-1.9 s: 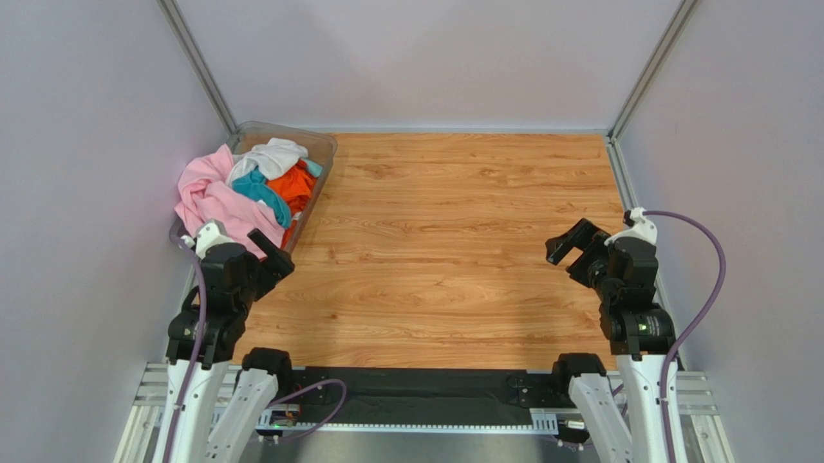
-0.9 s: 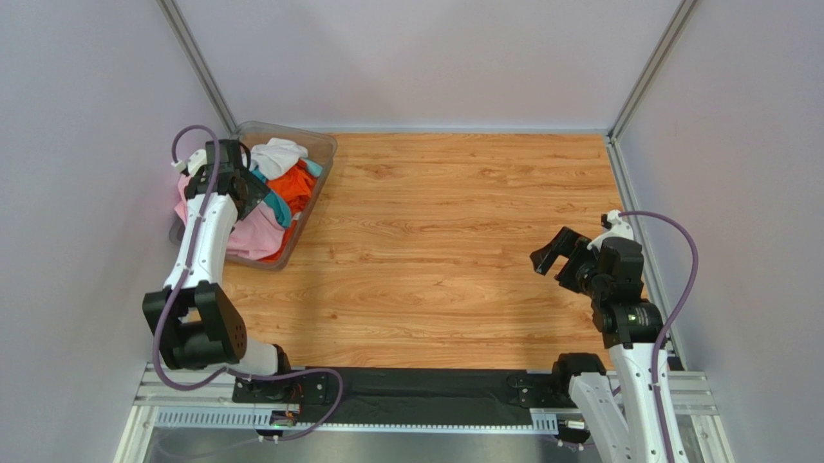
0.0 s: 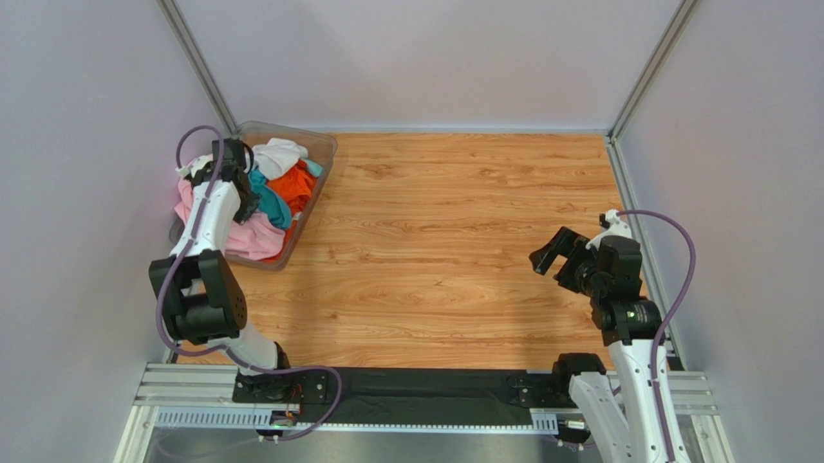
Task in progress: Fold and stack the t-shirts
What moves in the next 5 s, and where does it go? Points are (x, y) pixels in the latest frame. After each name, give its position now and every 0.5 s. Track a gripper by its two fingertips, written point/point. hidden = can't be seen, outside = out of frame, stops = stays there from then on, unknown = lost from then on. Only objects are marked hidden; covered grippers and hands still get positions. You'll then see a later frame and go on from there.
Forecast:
pink t-shirt: (228, 211) (229, 210) (289, 223) (394, 236) (407, 295) (407, 295) (404, 295) (407, 295) (407, 296) (406, 293) (402, 268)
robot's left gripper: (245, 217)/(245, 217) (215, 196)/(215, 196) (289, 147)/(289, 147) (446, 187)/(446, 187) (400, 229)/(414, 232) (336, 273)/(375, 274) (315, 319)/(350, 313) (346, 298)/(363, 295) (361, 287)/(361, 287) (352, 282)/(352, 282) (347, 217)/(347, 217)
robot's right gripper: (532, 255)/(565, 270) (531, 257)/(564, 272) (532, 257)/(565, 273) (542, 256)/(575, 275) (545, 256)/(579, 275) (520, 261)/(552, 274) (466, 291)/(499, 292) (466, 284)/(500, 287) (461, 275)/(494, 277) (462, 269)/(462, 269) (475, 214)/(475, 214)

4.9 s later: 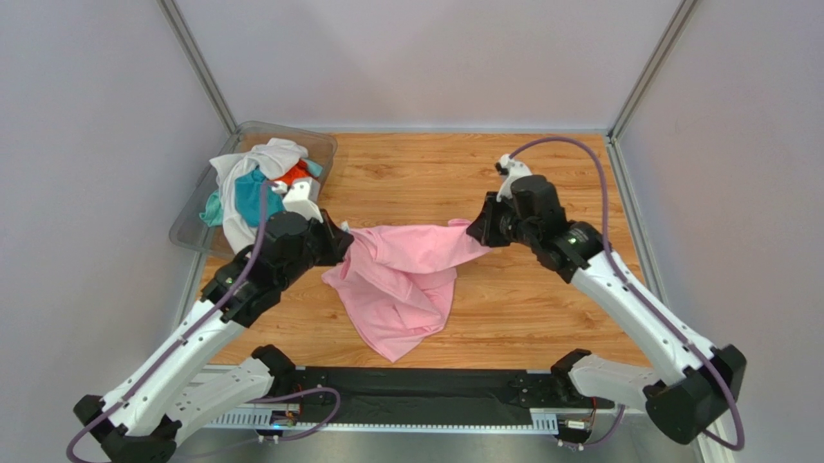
pink t-shirt: (403, 278) (395, 221) (436, 210) (464, 131) (445, 198) (432, 244) (427, 260) (434, 247) (446, 232) stops
robot's left gripper: (351, 236)/(351, 236) (311, 156)/(311, 156) (354, 98)/(354, 98) (397, 44)/(397, 44) (356, 189)/(356, 189) (333, 258)/(368, 253) (352, 283)/(387, 280) (365, 257)/(397, 253) (389, 208)/(419, 205) (352, 240)/(386, 235) (338, 317)/(366, 309)
robot's right gripper: (470, 230)/(470, 230) (529, 159)/(529, 159) (534, 108)/(534, 108) (559, 57)/(559, 57) (485, 255)/(486, 255) (457, 291)/(489, 295) (472, 258)/(506, 267) (470, 251)/(501, 262) (460, 270)/(490, 281) (496, 251)/(530, 264) (517, 276)/(552, 293)

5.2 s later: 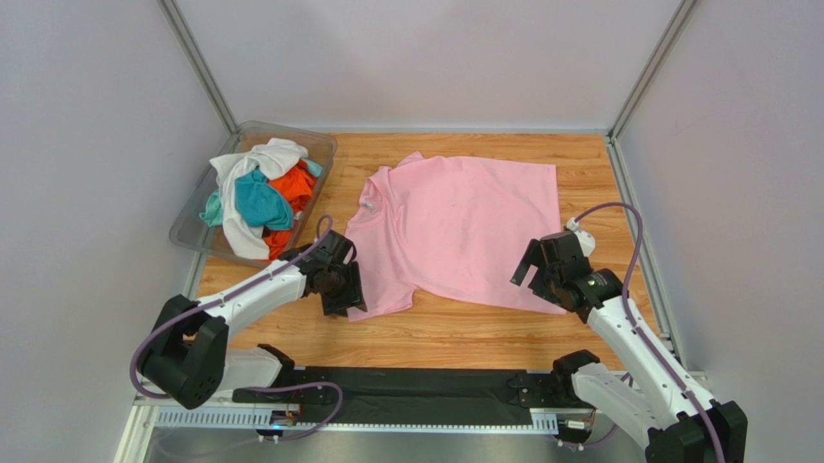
pink t-shirt: (451, 233) (451, 233) (451, 233) (451, 233) (452, 234) (451, 237) (451, 237) (451, 237) (453, 215) (457, 210) (407, 258)
robot's left gripper: (347, 314)/(366, 309) (353, 320)/(369, 315) (340, 318)/(358, 314) (356, 319)/(358, 319) (342, 306)/(342, 306) (334, 305)/(334, 305) (336, 304)/(336, 304) (336, 304)/(336, 304) (345, 244)/(345, 244) (298, 148)/(298, 148) (196, 153)/(196, 153)
robot's right gripper: (517, 278)/(552, 295) (520, 278)/(555, 295) (522, 278)/(558, 295) (524, 280)/(559, 297) (525, 290)/(560, 311) (532, 306)/(557, 329) (534, 317)/(548, 330) (539, 315)/(541, 316) (553, 251)/(553, 251) (606, 187)/(606, 187) (664, 198)/(664, 198)

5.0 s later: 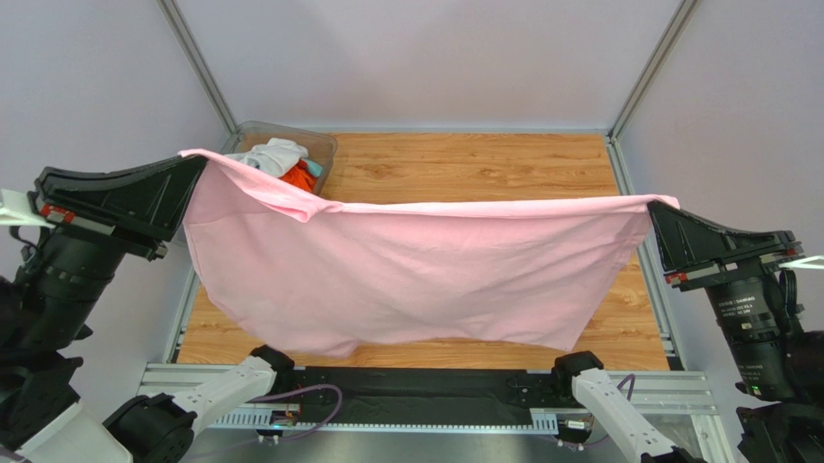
pink t-shirt: (402, 264) (427, 268) (441, 265) (444, 257) (444, 262) (444, 268) stops
robot's left gripper: (204, 148)/(204, 148) (331, 94)/(331, 94) (378, 164)/(378, 164) (377, 172)/(377, 172) (366, 190)/(366, 190) (361, 213)/(361, 213) (359, 238)/(359, 238) (347, 264)/(362, 258) (339, 249)/(371, 237) (354, 264)/(385, 253) (353, 267)/(383, 256)
robot's right gripper: (658, 197)/(658, 197) (581, 159)/(581, 159) (543, 192)/(543, 192) (538, 193)/(538, 193) (546, 186)/(546, 186) (551, 192)/(551, 192) (551, 208)/(551, 208) (547, 222)/(566, 231) (510, 216)/(543, 225) (447, 243)/(478, 247) (479, 236)/(510, 247)

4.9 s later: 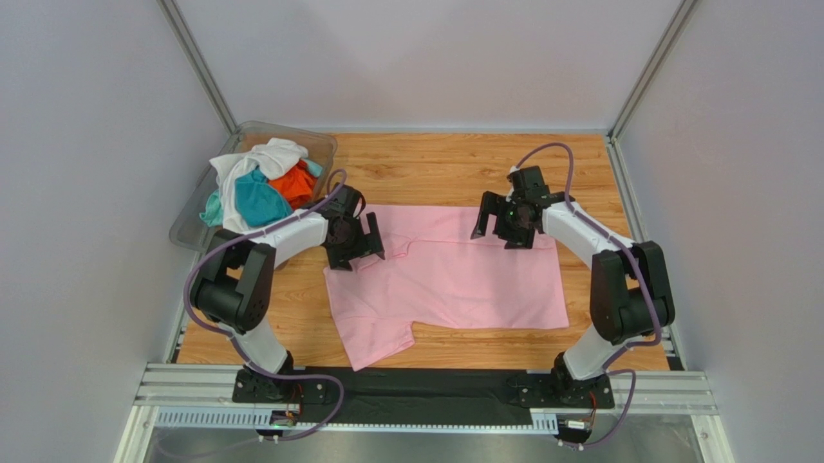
pink t-shirt: (440, 274) (444, 256) (446, 245) stops
robot's left gripper: (352, 268)/(383, 257) (358, 253)/(388, 241) (357, 234)/(388, 224) (340, 284)/(374, 275) (347, 325)/(366, 320) (364, 326)/(370, 325) (368, 325)/(368, 325) (368, 325)/(368, 325) (368, 325)/(368, 325) (363, 324)/(363, 324) (363, 318)/(363, 318)
robot's right gripper: (474, 236)/(505, 245) (495, 221)/(524, 235) (504, 204)/(534, 218) (533, 243)/(566, 262) (532, 263)/(564, 284) (535, 266)/(567, 287) (546, 282)/(574, 305) (554, 288)/(566, 299) (557, 287)/(561, 290) (558, 293)/(558, 293) (553, 295)/(553, 295)

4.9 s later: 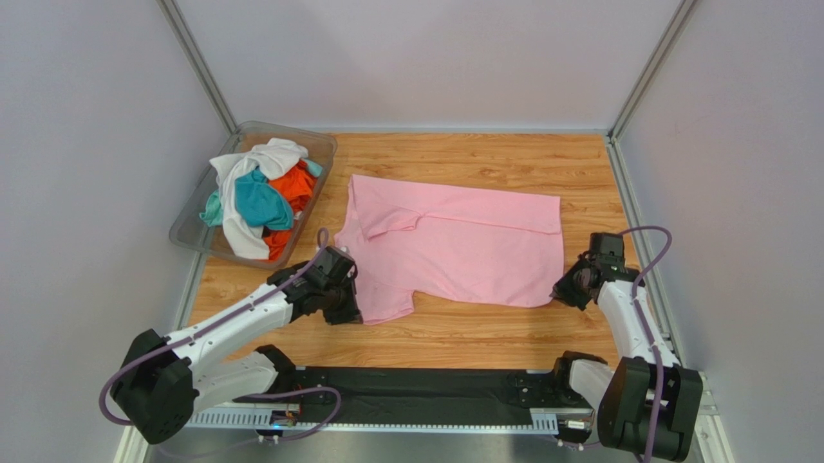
pink t-shirt: (445, 246) (453, 241) (451, 228) (451, 223) (450, 222) (449, 221) (449, 221) (450, 225) (455, 239) (447, 262) (447, 259)
robot's left gripper: (361, 320)/(361, 320) (376, 262)/(376, 262) (374, 219)/(374, 219) (372, 194)/(372, 194) (375, 184)/(375, 184) (361, 181)/(390, 175) (369, 209)/(398, 203) (364, 237)/(394, 229) (376, 206)/(405, 197) (393, 191)/(419, 180) (413, 178)/(435, 164)
robot's right gripper: (553, 295)/(553, 295) (553, 283)/(554, 284) (557, 256)/(558, 256) (557, 239)/(558, 240) (555, 235)/(556, 235) (547, 216)/(566, 231) (531, 205)/(562, 223) (508, 193)/(538, 204) (508, 242)/(539, 256) (442, 325)/(477, 326) (430, 319)/(464, 316)

